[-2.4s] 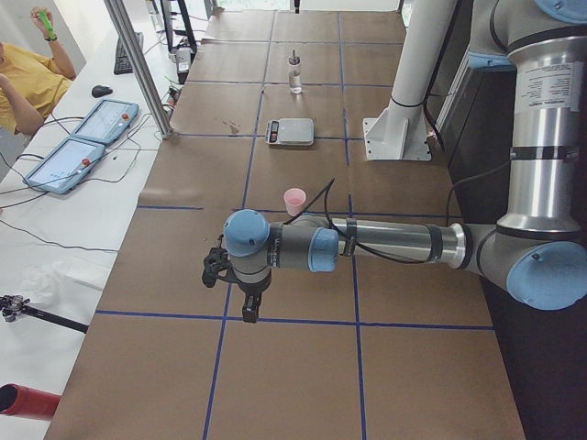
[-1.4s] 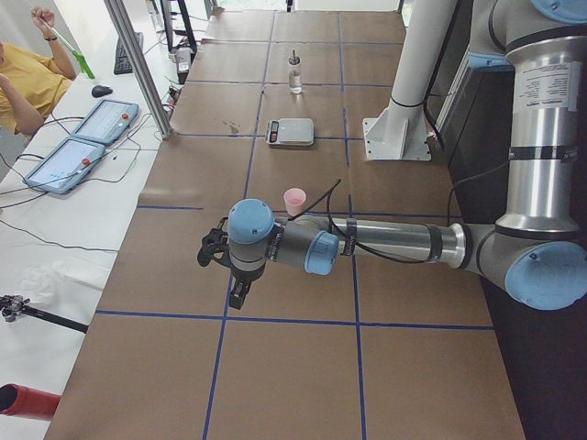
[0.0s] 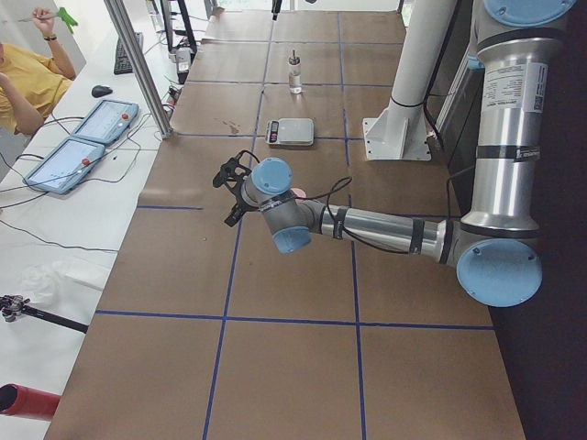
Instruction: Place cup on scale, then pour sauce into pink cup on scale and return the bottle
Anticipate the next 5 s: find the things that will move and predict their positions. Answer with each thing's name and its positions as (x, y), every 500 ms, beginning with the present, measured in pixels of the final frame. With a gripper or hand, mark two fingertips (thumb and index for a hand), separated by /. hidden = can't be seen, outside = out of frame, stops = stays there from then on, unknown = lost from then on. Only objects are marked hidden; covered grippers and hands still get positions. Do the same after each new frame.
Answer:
pink cup: (294, 202) (294, 202) (294, 202) (294, 202) (289, 189) (282, 176) (276, 162) (280, 140) (284, 119) (287, 116) (289, 118)
reacher stick with green handle: (39, 17) hidden hidden hidden hidden hidden hidden hidden (59, 40) hidden hidden
hand on the right: (43, 14)/(50, 13) (38, 13)/(41, 9) (33, 12)/(32, 6) (28, 11)/(23, 2) (29, 11)/(23, 2) (30, 12)/(25, 2) (31, 12)/(27, 3) (34, 15)/(34, 8) (37, 17)/(42, 14) (34, 15)/(35, 8) (31, 12)/(27, 2)
robot's left gripper: (231, 218)/(249, 196) (258, 212)/(266, 189) (280, 211)/(286, 192) (287, 215)/(291, 200) (290, 208)/(291, 205) (288, 199)/(288, 199) (276, 166)/(276, 166) (275, 125)/(275, 125) (283, 118)/(283, 117) (287, 120)/(287, 119) (290, 122)/(290, 121)

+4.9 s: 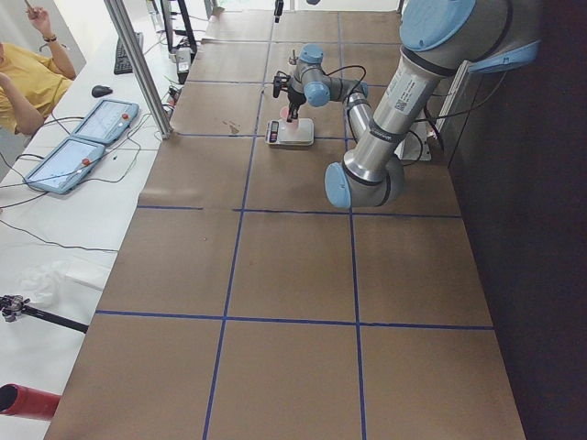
reacher stick with green handle: hidden hidden (57, 38) (44, 19) (47, 23) (53, 30) (50, 25) (43, 12) (40, 7) (43, 15) (47, 23)
hand on the right: (30, 12)/(26, 1) (34, 14)/(34, 8) (37, 16)/(42, 15) (38, 14)/(45, 14) (39, 15)/(46, 14) (40, 17)/(46, 15) (39, 16)/(44, 12) (37, 13)/(41, 7) (36, 12)/(39, 5) (37, 14)/(42, 9) (39, 15)/(44, 12)
robot's left gripper: (290, 121)/(290, 121) (290, 123)/(290, 120) (290, 128)/(291, 116) (274, 131)/(279, 115) (243, 162)/(254, 146) (221, 233)/(231, 211) (228, 318)/(240, 286) (241, 326)/(252, 294) (242, 323)/(253, 291) stops
robot's right gripper: (277, 24)/(277, 17) (277, 24)/(277, 17) (277, 24)/(277, 17) (277, 23)/(276, 17) (275, 20)/(275, 15) (276, 19)/(276, 14) (279, 20)/(279, 16) (289, 33)/(290, 29) (306, 53)/(307, 47) (309, 73)/(310, 64) (308, 83)/(307, 73)

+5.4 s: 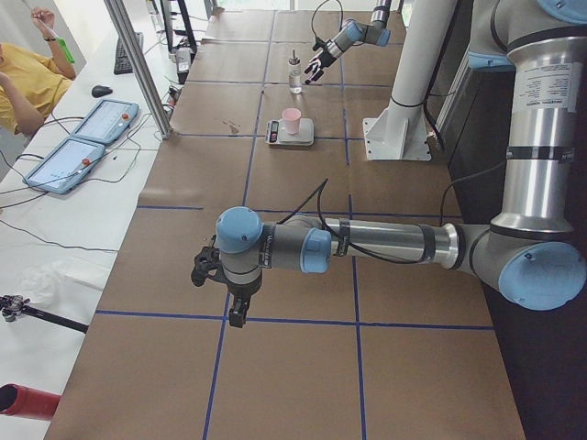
clear glass sauce bottle: (294, 74) (294, 74) (294, 74) (293, 73) (291, 69) (286, 65) (280, 62) (275, 58) (274, 62) (275, 68) (276, 75)
reacher stick with green handle: (50, 29) (41, 15) (52, 30) (59, 38) hidden hidden hidden (52, 33) hidden hidden hidden
hand on the right: (39, 16)/(46, 15) (36, 15)/(38, 10) (38, 17)/(43, 14) (37, 16)/(41, 12) (33, 13)/(32, 4) (34, 14)/(34, 6) (37, 16)/(40, 11) (39, 18)/(46, 16) (35, 14)/(35, 3) (35, 15)/(37, 6) (37, 17)/(42, 12)
robot's right gripper: (304, 83)/(304, 73) (297, 81)/(296, 70) (293, 80)/(293, 69) (291, 80)/(291, 71) (289, 76)/(289, 68) (286, 71)/(284, 61) (277, 65)/(274, 55) (273, 68)/(269, 56) (271, 73)/(266, 59) (274, 86)/(270, 72) (274, 90)/(270, 77)

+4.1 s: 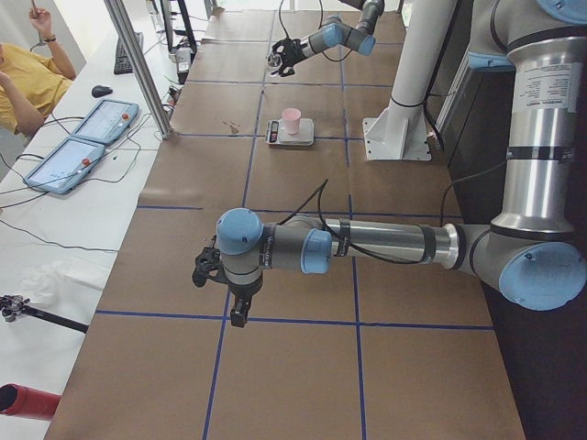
clear glass sauce bottle: (274, 62) (275, 69) (276, 76) (276, 79) stops
reacher stick with green handle: hidden hidden hidden (49, 29) hidden (58, 36) (58, 37) (56, 34) (53, 30) (52, 30) (47, 30)
hand on the right: (34, 13)/(33, 1) (36, 15)/(38, 7) (38, 17)/(42, 13) (37, 16)/(41, 11) (35, 15)/(38, 6) (38, 18)/(44, 16) (38, 18)/(44, 16) (38, 18)/(44, 16) (38, 18)/(44, 16) (38, 18)/(44, 16) (35, 19)/(37, 17)
robot's right gripper: (271, 75)/(267, 61) (275, 88)/(270, 74) (274, 90)/(270, 76) (274, 87)/(270, 75) (274, 86)/(271, 75) (274, 85)/(271, 74) (273, 85)/(271, 74) (273, 85)/(271, 74) (273, 85)/(270, 74) (273, 86)/(270, 75) (274, 91)/(271, 78)

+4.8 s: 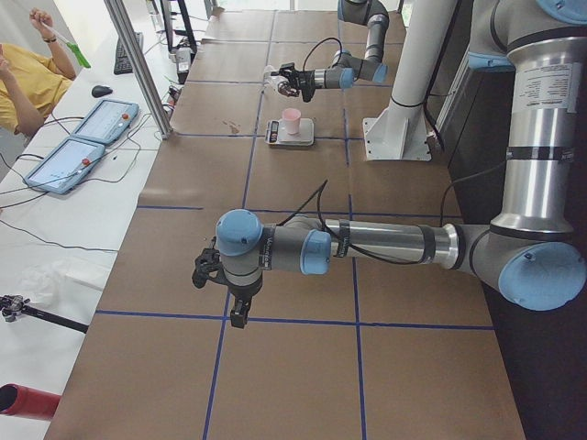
clear glass sauce bottle: (276, 81) (277, 84) (279, 85) (284, 78) (288, 71) (292, 68) (294, 69) stops
reacher stick with green handle: (53, 31) (39, 29) (34, 32) (50, 45) (65, 59) (77, 68) (86, 72) (92, 73) (95, 73) (99, 73) (93, 70)
hand on the right: (38, 18)/(43, 16) (31, 21)/(29, 18) (30, 28)/(25, 25) (43, 43)/(43, 43) (56, 59)/(61, 61) (65, 68)/(73, 72) (70, 70)/(78, 75) (74, 72)/(83, 77) (78, 73)/(86, 78) stops
hand on the left: (4, 60)/(7, 61) (16, 64)/(27, 67) (22, 69)/(37, 75) (15, 79)/(26, 85) (8, 89)/(15, 95) (7, 95)/(12, 102) (13, 97)/(19, 103) (18, 98)/(24, 104) (22, 99)/(29, 105) (26, 99)/(34, 105) (26, 99)/(34, 106)
robot's right gripper: (274, 89)/(270, 77) (275, 94)/(272, 80) (278, 93)/(276, 80) (279, 82)/(278, 73) (282, 79)/(283, 71) (288, 71)/(289, 64) (291, 74)/(291, 67) stops

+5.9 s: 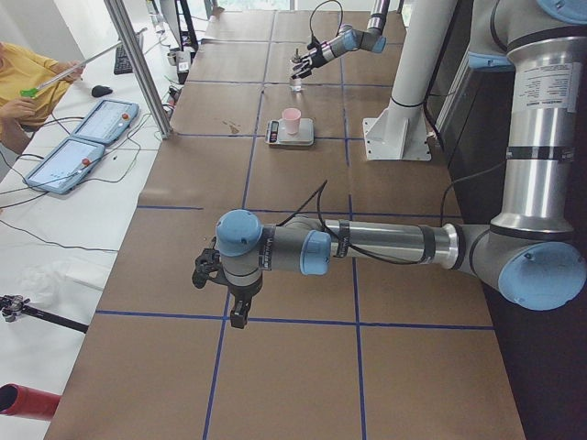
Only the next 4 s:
reacher stick with green handle: (83, 63) (34, 32) (25, 31) (24, 34) (25, 35) (26, 34) stops
hand on the right: (73, 64)/(81, 69) (34, 35)/(29, 33) (25, 36)/(17, 36) (23, 39)/(15, 40) (24, 38)/(16, 39) (25, 37)/(17, 38) (27, 36)/(19, 36) stops
hand on the left: (26, 99)/(35, 106) (17, 68)/(27, 73) (14, 63)/(23, 68) (13, 62)/(22, 67) (12, 61)/(21, 66) (14, 61)/(24, 67) (16, 61)/(26, 68) stops
robot's right gripper: (292, 78)/(293, 71) (293, 79)/(293, 70) (294, 79)/(295, 68) (298, 82)/(298, 71) (305, 84)/(304, 73) (309, 77)/(308, 65) (312, 66)/(309, 55) (301, 51)/(298, 41) (289, 30)/(286, 19)

